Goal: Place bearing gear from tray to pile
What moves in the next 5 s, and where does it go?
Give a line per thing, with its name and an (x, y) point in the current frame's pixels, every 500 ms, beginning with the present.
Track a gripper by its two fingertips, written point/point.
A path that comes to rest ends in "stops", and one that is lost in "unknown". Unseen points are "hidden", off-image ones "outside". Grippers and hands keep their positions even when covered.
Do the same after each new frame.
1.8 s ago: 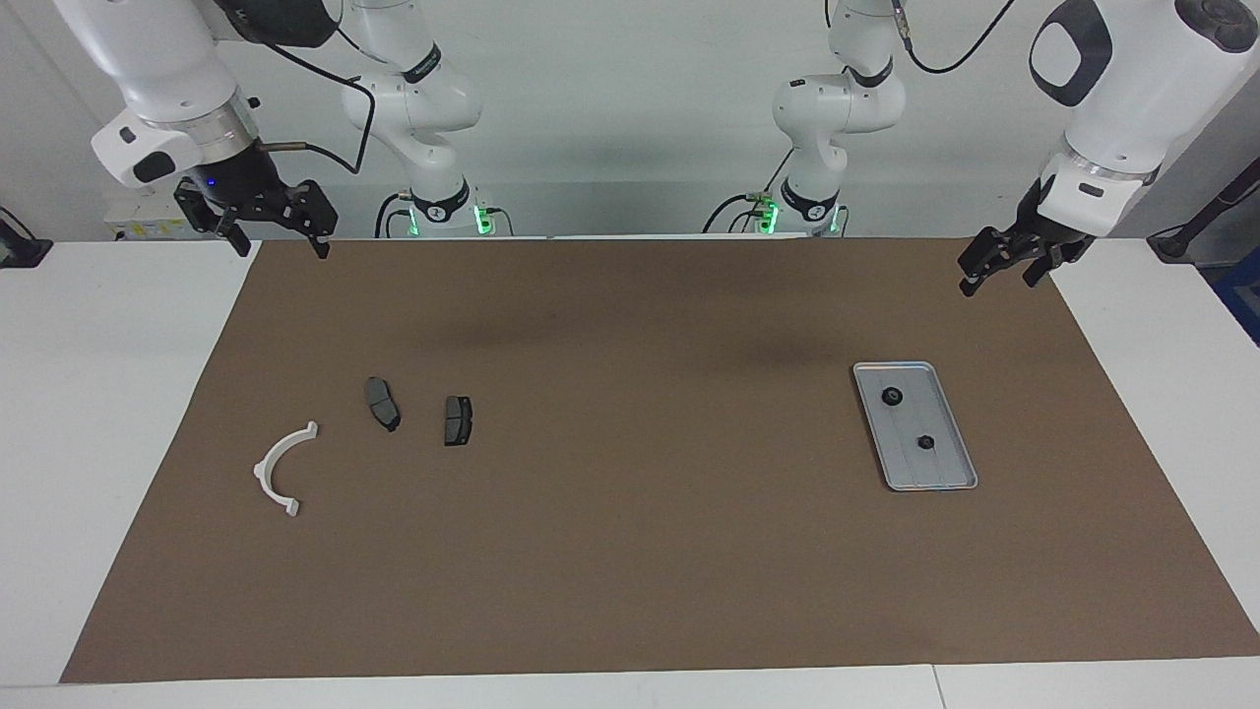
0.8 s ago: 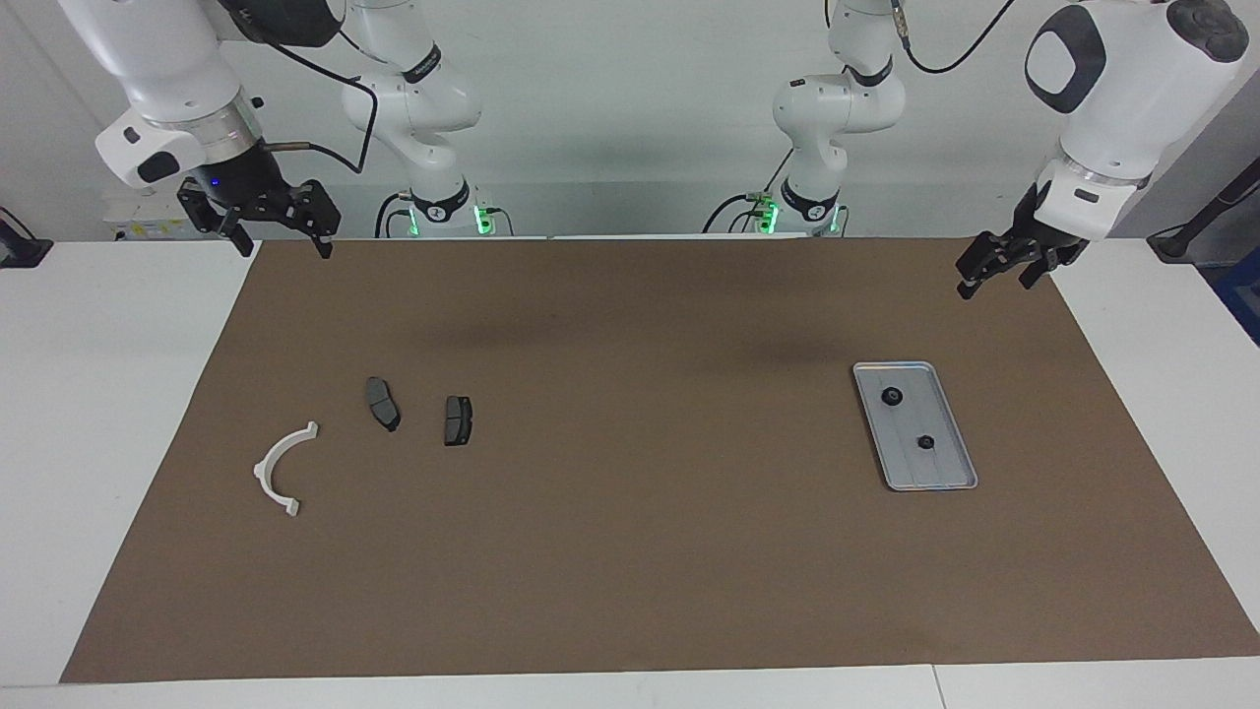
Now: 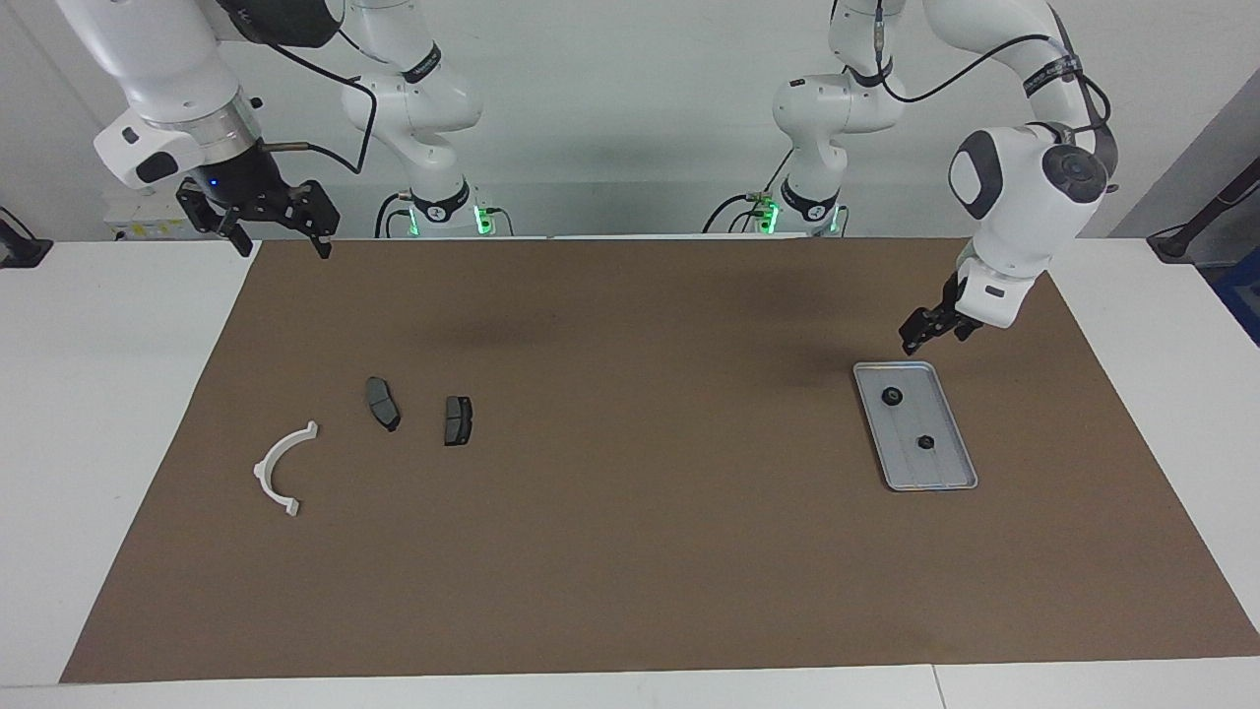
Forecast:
larger black bearing gear: (892, 396) (892, 396) (892, 396) (892, 396) (892, 396) (892, 396) (891, 396) (890, 396) (879, 396) (817, 396) (695, 388)
robot's left gripper: (911, 351)/(959, 337) (885, 383)/(929, 367) (879, 399)/(919, 384) (872, 402)/(908, 390) (872, 403)/(908, 392) (876, 405)/(908, 395) (878, 407)/(910, 397) (885, 406)/(902, 401) (888, 405)/(905, 399) (810, 405)/(825, 395) (686, 392)/(699, 379)
robot's right gripper: (249, 251)/(323, 253) (250, 252)/(323, 253) (251, 252)/(324, 254) (251, 252)/(324, 253) (251, 252)/(324, 254) (251, 252)/(324, 254) (251, 252)/(324, 254) (243, 251)/(315, 254) (247, 251)/(319, 253) (248, 250)/(320, 252) (228, 265)/(301, 267)

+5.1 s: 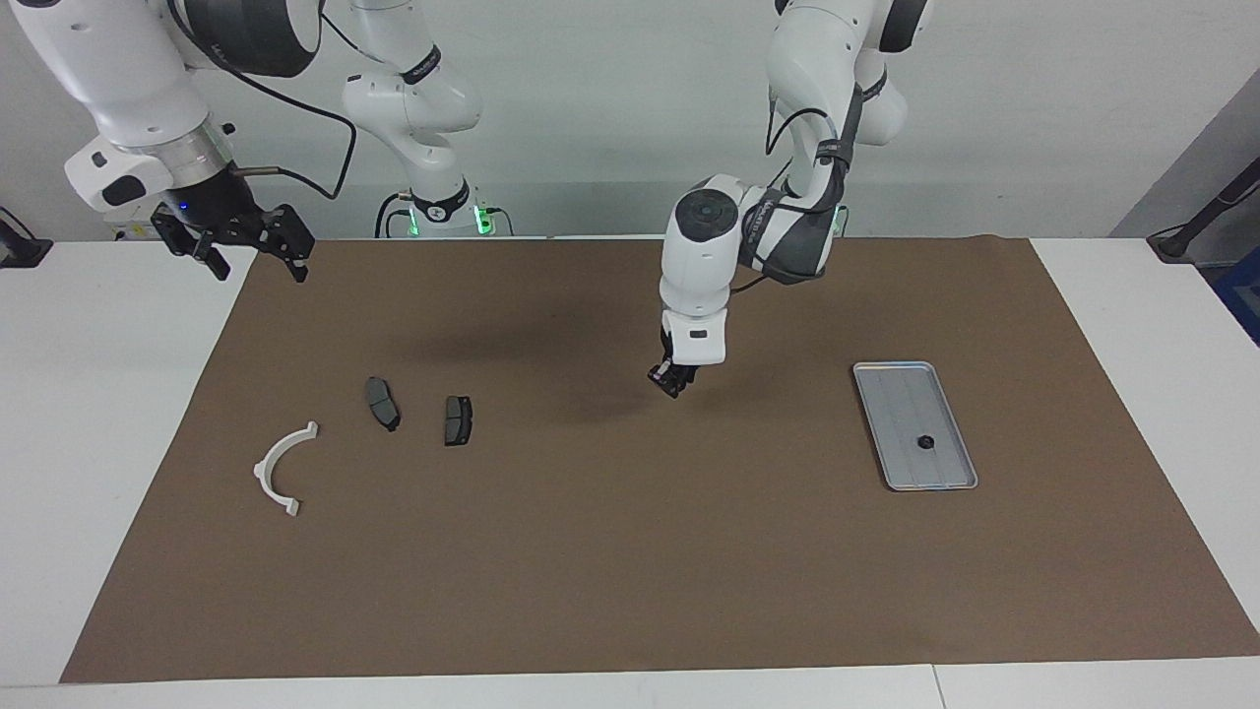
larger black bearing gear: (671, 386) (649, 400) (648, 409) stops
robot's left gripper: (673, 396)/(687, 383) (652, 414)/(663, 400) (643, 429)/(654, 415) (647, 430)/(658, 416) (662, 448)/(687, 411) (783, 461)/(810, 425) (895, 455)/(929, 432) (930, 456)/(966, 440) (922, 450)/(955, 439) stops
robot's right gripper: (227, 274)/(299, 276) (229, 313)/(300, 315) (224, 334)/(294, 335) (231, 350)/(300, 351) (251, 356)/(318, 355) (316, 415)/(384, 410) (497, 414)/(561, 409) (589, 400)/(647, 397) (617, 401)/(672, 399) (624, 414)/(678, 411) (624, 419)/(677, 416)

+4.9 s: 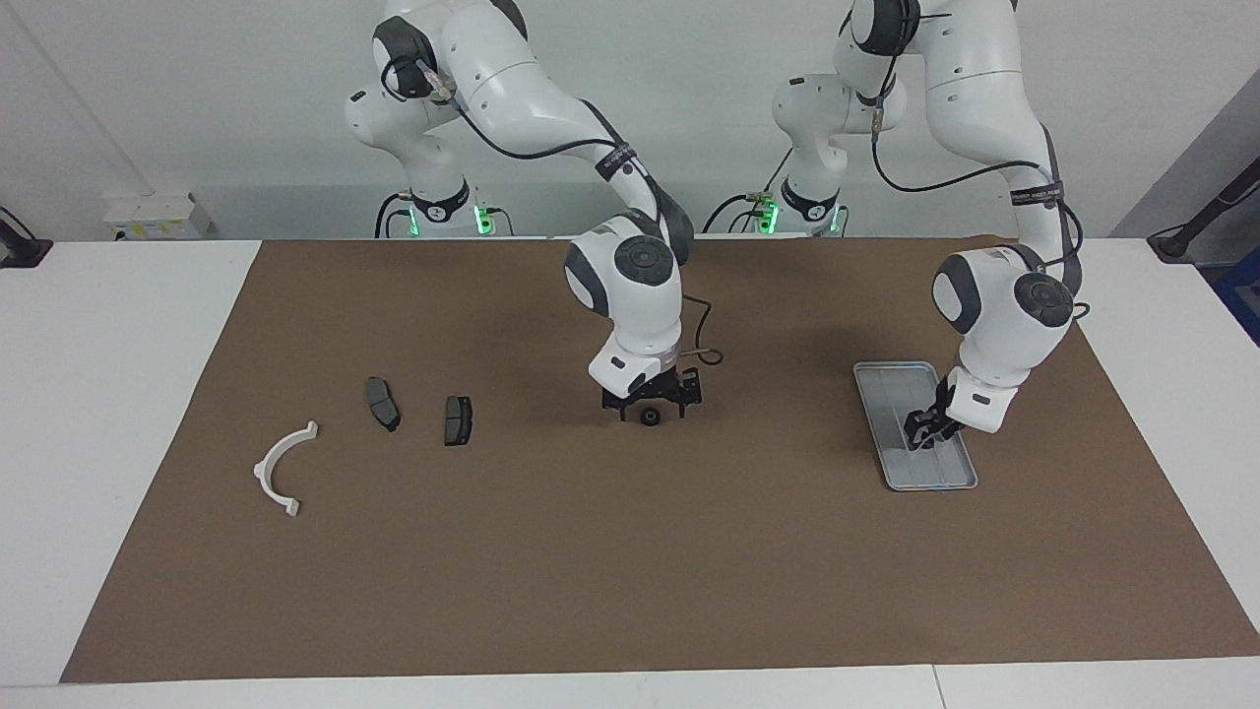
larger black bearing gear: (650, 416) (650, 416) (650, 416) (650, 416) (650, 416) (637, 416) (544, 418) (401, 421) (324, 428) (318, 449) (328, 465)
smaller black bearing gear: (925, 441) (925, 441) (925, 441) (925, 441) (924, 441) (913, 440) (853, 432) (731, 420) (645, 418) (638, 433) (642, 436)
robot's left gripper: (917, 446)/(946, 437) (918, 448)/(946, 439) (919, 448)/(943, 441) (920, 448)/(939, 442) (923, 448)/(935, 445) (918, 447)/(929, 443) (855, 442)/(864, 435) (714, 408)/(723, 399) (654, 429)/(663, 420) (642, 442)/(650, 433) (644, 444)/(652, 435)
robot's right gripper: (625, 418)/(678, 415) (620, 417)/(673, 415) (627, 412)/(679, 410) (625, 413)/(676, 411) (639, 417)/(662, 416) (642, 418)/(661, 417) (536, 418)/(559, 416) (335, 422)/(359, 417) (314, 430)/(338, 425) (307, 450)/(330, 446) (317, 467)/(339, 463)

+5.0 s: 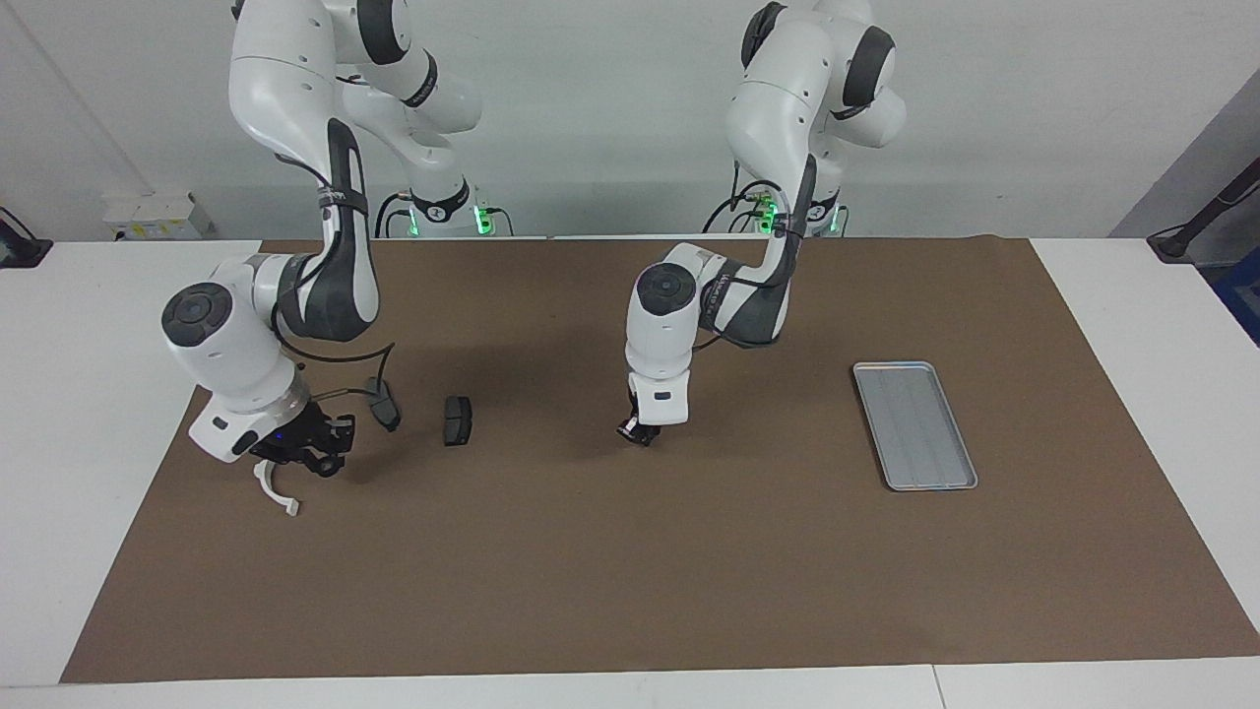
robot's left gripper: (643, 444)/(652, 435) (643, 447)/(653, 436) (643, 457)/(673, 422) (758, 440)/(788, 399) (867, 397)/(904, 362) (938, 340)/(986, 316) (956, 303)/(1004, 284) (960, 297)/(1009, 280) (956, 299)/(1005, 282) stops
robot's right gripper: (316, 466)/(338, 462) (327, 471)/(349, 467) (332, 473)/(354, 468) (319, 458)/(374, 447) (395, 421)/(460, 408) (536, 398)/(596, 391) (618, 425)/(675, 420) (620, 451)/(676, 446) (611, 446)/(665, 442) stops

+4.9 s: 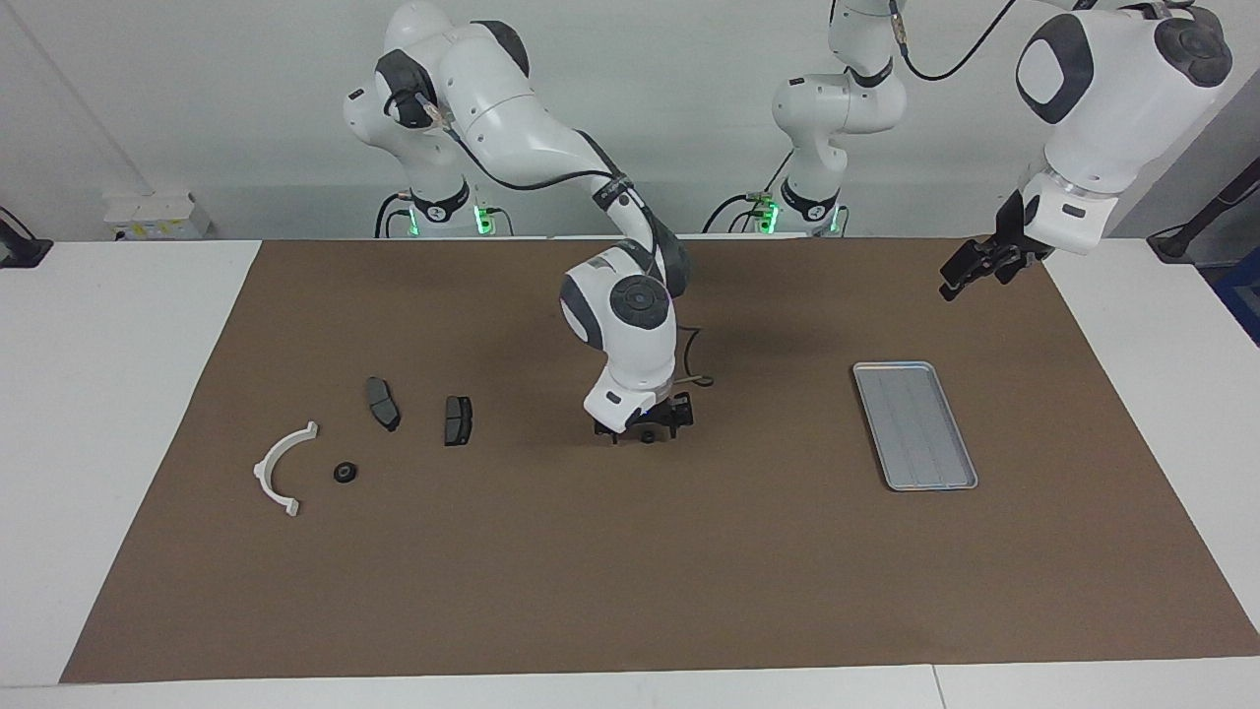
smaller black bearing gear: (648, 435) (648, 435) (648, 435) (631, 440) (546, 456) (425, 477) (389, 482) (393, 474) (400, 463) stops
robot's right gripper: (617, 441)/(670, 436) (626, 439)/(667, 435) (638, 440)/(654, 438) (637, 441)/(650, 439) (542, 461)/(557, 459) (405, 482)/(421, 478) (381, 486)/(396, 482) (386, 479)/(400, 474) (396, 465)/(410, 461) (382, 465)/(421, 453) (330, 453)/(395, 435)

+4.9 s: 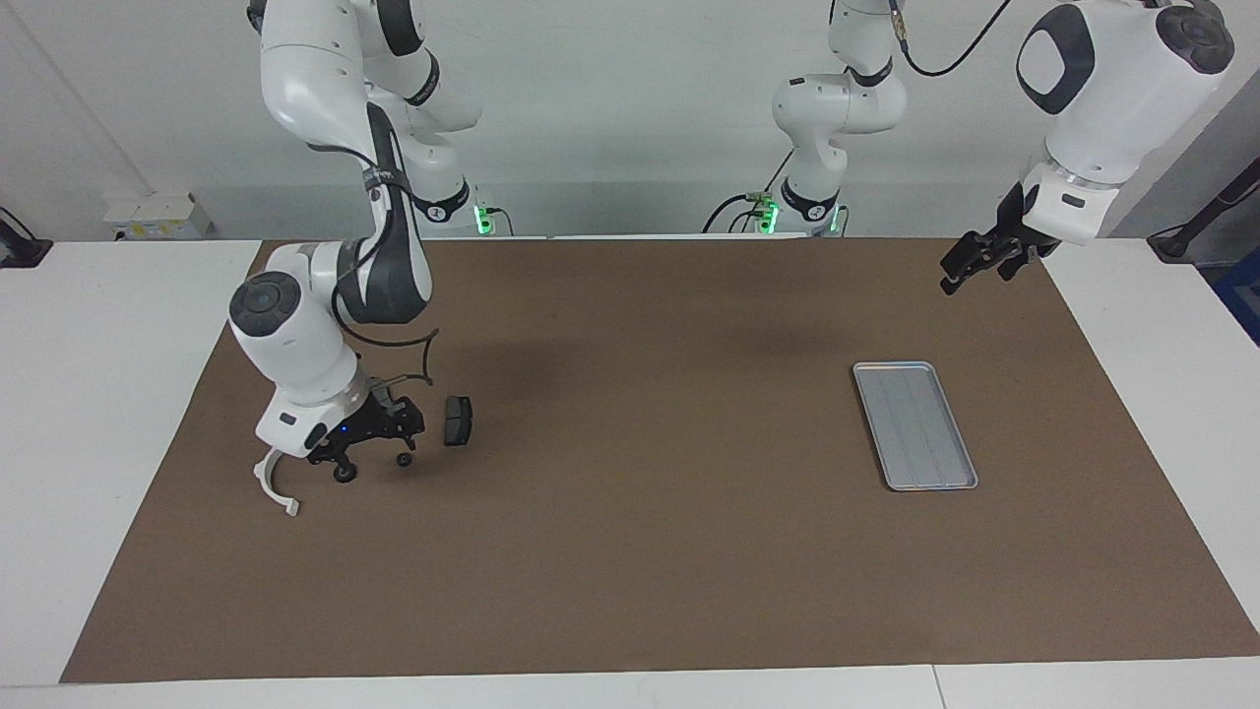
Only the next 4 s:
robot's right gripper: (346, 464)/(407, 445) (285, 378)/(359, 368) (282, 291)/(354, 290) (284, 276)/(356, 274) (265, 272)/(336, 273) stops

